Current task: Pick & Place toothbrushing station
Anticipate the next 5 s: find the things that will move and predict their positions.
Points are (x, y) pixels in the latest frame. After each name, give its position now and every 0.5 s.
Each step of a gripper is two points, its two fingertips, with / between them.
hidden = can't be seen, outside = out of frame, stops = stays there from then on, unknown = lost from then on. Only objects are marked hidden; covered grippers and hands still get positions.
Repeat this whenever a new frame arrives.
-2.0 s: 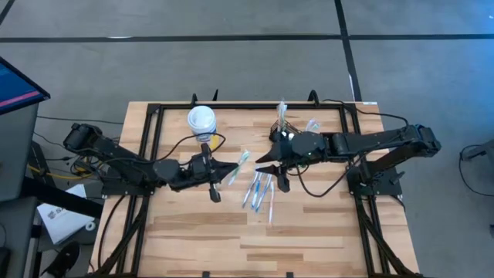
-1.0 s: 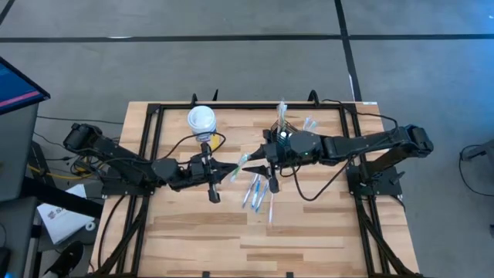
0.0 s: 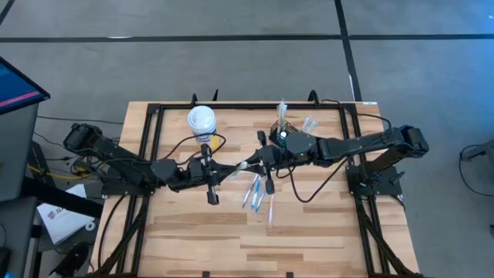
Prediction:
green wrapped toothbrush: (239, 169) (239, 169) (240, 167) (242, 161) (249, 147) (256, 136) (270, 128) (277, 124) (280, 122) stops
robot's left gripper: (238, 166)/(238, 166) (237, 163)/(238, 165) (235, 156)/(238, 163) (231, 156)/(234, 162) (225, 159)/(227, 165) stops
robot's right gripper: (237, 169)/(237, 168) (238, 168)/(238, 168) (240, 164)/(240, 164) (242, 155)/(242, 155) (247, 142)/(247, 142) (253, 133)/(253, 132) (269, 124)/(269, 124) (276, 116)/(276, 116) (280, 111)/(280, 111) (281, 111)/(281, 111) (281, 116)/(281, 116)

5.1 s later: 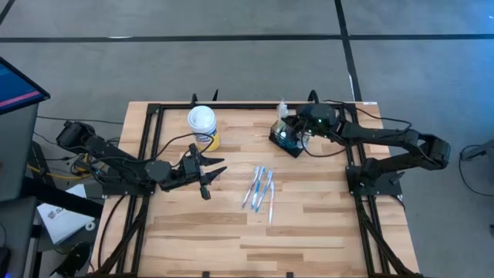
robot's left gripper: (225, 160)/(227, 167) (225, 159)/(227, 166) (225, 159)/(227, 166) (225, 159)/(227, 166) (225, 159)/(227, 166) (225, 159)/(227, 166) (232, 169)/(234, 175) (245, 184)/(247, 189) (245, 189)/(248, 194) (242, 189)/(245, 193) (242, 191)/(245, 195)
robot's right gripper: (282, 117)/(282, 117) (277, 121)/(278, 120) (276, 121)/(278, 120) (273, 122)/(276, 118) (272, 119)/(276, 114) (275, 116)/(278, 111) (279, 147)/(281, 142) (283, 160)/(284, 154) stops

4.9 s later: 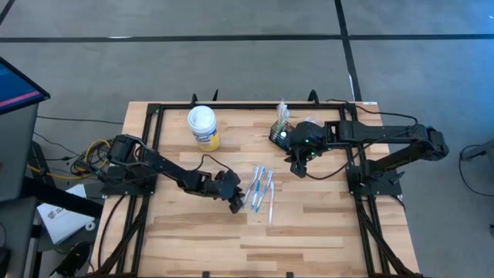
purple wrapped toothbrush: (251, 187) (252, 187) (253, 187) (255, 187) (257, 187) (259, 189) (260, 186) (255, 170) (248, 158) (247, 155) (246, 154)
robot's left gripper: (242, 190)/(244, 195) (243, 192)/(246, 197) (245, 194)/(248, 198) (249, 196)/(251, 199) (254, 195)/(255, 198) (255, 199)/(255, 199) (257, 197)/(257, 197) (251, 181)/(251, 181) (245, 172)/(245, 172) stops
robot's right gripper: (285, 160)/(287, 155) (285, 160)/(287, 155) (285, 161)/(287, 155) (286, 163)/(287, 158) (286, 164)/(287, 158) (286, 164)/(287, 158) (285, 164)/(286, 158) (277, 161)/(278, 155) (263, 152)/(264, 147) (253, 158)/(253, 152) (245, 156)/(245, 150)

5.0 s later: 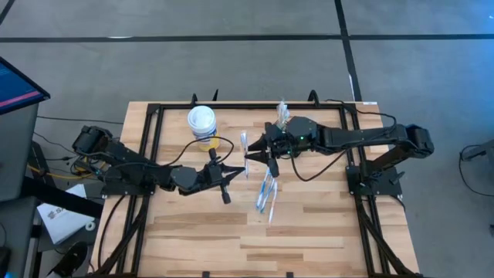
purple wrapped toothbrush: (245, 154) (245, 154) (246, 154) (252, 145) (262, 134) (281, 122) (283, 119) (280, 121) (277, 124) stops
robot's right gripper: (245, 155)/(245, 149) (245, 150)/(245, 147) (245, 152)/(245, 152) (249, 143)/(249, 143) (259, 131)/(259, 131) (278, 116)/(278, 116) (282, 111)/(282, 111) (279, 114)/(279, 114) (273, 121)/(273, 120) stops

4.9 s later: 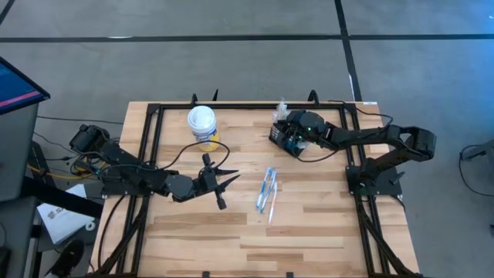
blue wrapped toothbrush: (269, 192) (269, 192) (269, 192) (269, 192) (269, 192) (269, 192) (269, 192) (269, 192) (270, 192) (276, 196) (278, 198)
orange wrapped toothbrush: (273, 203) (273, 203) (273, 203) (273, 203) (273, 203) (273, 203) (273, 203) (273, 203) (274, 204) (280, 206) (283, 209)
robot's left gripper: (239, 171)/(240, 174) (239, 171)/(240, 174) (239, 171)/(240, 174) (239, 171)/(240, 174) (239, 172)/(240, 176) (250, 182)/(251, 185) (259, 195)/(260, 198) (257, 192)/(259, 194) (258, 195)/(261, 199) (261, 198)/(261, 199) (263, 193)/(263, 193)
robot's right gripper: (273, 124)/(275, 122) (275, 123)/(276, 121) (276, 124)/(280, 118) (279, 123)/(284, 116) (283, 147)/(286, 141) (288, 165)/(290, 159) (292, 168)/(293, 163) stops

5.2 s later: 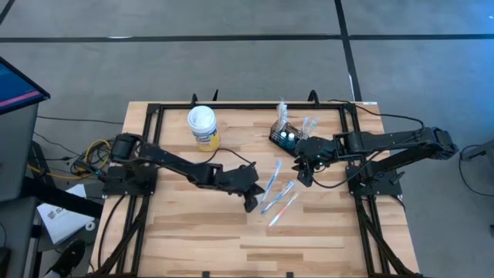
light blue wrapped toothbrush: (271, 182) (267, 171) (255, 160) (251, 159) (250, 160) (251, 160) (253, 161) (269, 153) (289, 142) (294, 139) (298, 136)
robot's left gripper: (264, 191)/(264, 191) (260, 182)/(260, 182) (249, 171)/(249, 171) (247, 170)/(247, 170) (247, 172)/(247, 172) (246, 172)/(246, 172) (246, 172)/(246, 172) (243, 166)/(244, 169) (238, 168)/(239, 171) stops
robot's right gripper: (292, 168)/(294, 163) (288, 166)/(289, 160) (274, 159)/(275, 153) (263, 154)/(264, 148) (255, 152)/(256, 146) (250, 153)/(250, 147) (249, 155)/(249, 154) (259, 148)/(259, 147) (286, 136)/(286, 135) (303, 126)/(303, 126) (307, 121)/(307, 121)

